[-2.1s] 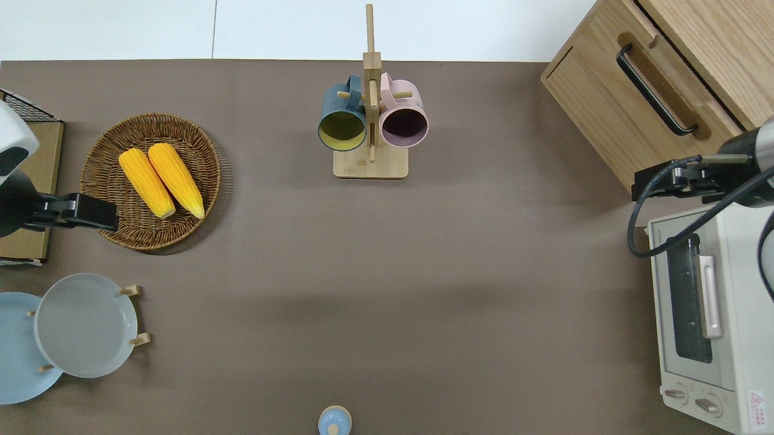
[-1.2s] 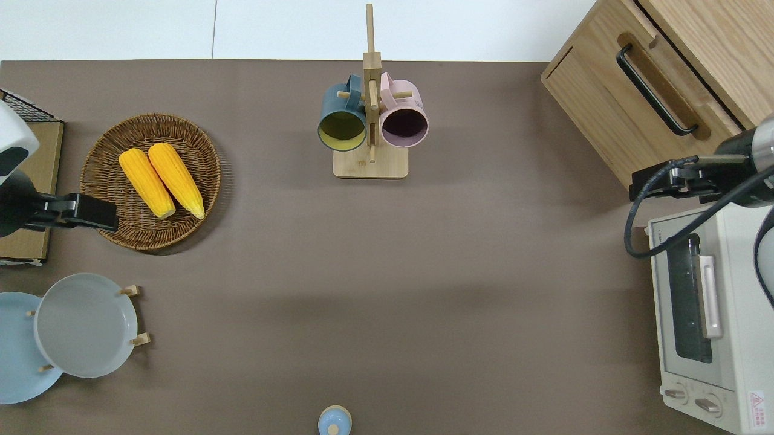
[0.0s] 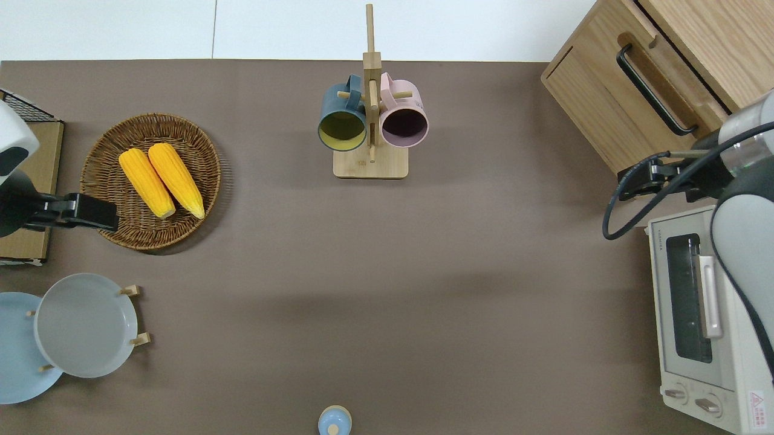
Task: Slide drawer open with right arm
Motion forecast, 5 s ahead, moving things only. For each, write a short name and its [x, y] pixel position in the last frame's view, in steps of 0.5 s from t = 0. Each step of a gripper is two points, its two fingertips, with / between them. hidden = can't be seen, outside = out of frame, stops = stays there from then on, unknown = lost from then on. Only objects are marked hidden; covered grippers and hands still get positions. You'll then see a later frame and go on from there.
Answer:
wooden drawer with black handle: [723, 51] [723, 51] [723, 51] [723, 51] [723, 51] [723, 51] [723, 51] [723, 51] [723, 51] [722, 51] [696, 68]
robot's right gripper: [691, 194]/[627, 193] [685, 177]/[612, 193] [691, 147]/[620, 174] [664, 122]/[608, 155] [644, 106]/[605, 136] [644, 85]/[611, 112] [662, 58]/[628, 88] [667, 55]/[639, 80] [657, 66]/[650, 72] [656, 66]/[650, 72] [631, 84]/[624, 90]

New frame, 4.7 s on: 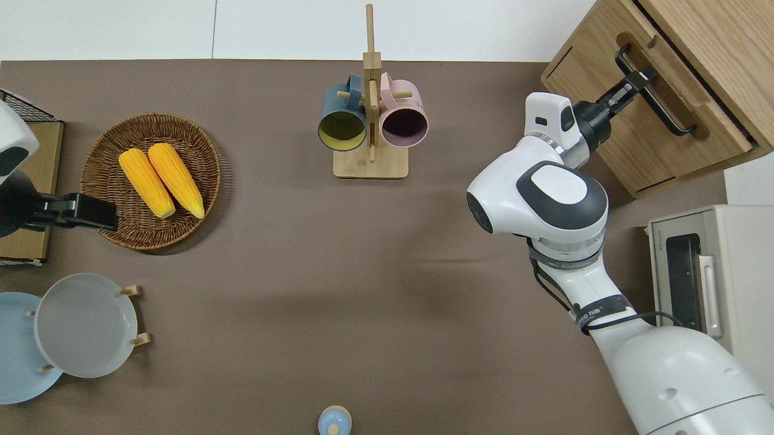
wooden drawer with black handle: [721, 52] [683, 76] [650, 98] [620, 118] [611, 125] stops
small green packet: hidden [654, 117] [620, 139] [588, 160] [578, 168] [577, 169] [577, 169] [577, 169] hidden hidden [577, 169]
robot's right gripper: [654, 67]/[647, 73] [612, 97]/[606, 102] [570, 127]/[565, 131] [537, 149]/[533, 153] [528, 157]/[524, 161] [525, 156]/[508, 176] [514, 163]/[497, 183] [493, 193]/[466, 211] [502, 211]/[454, 226] [559, 223]/[490, 231] [665, 208]/[591, 213]

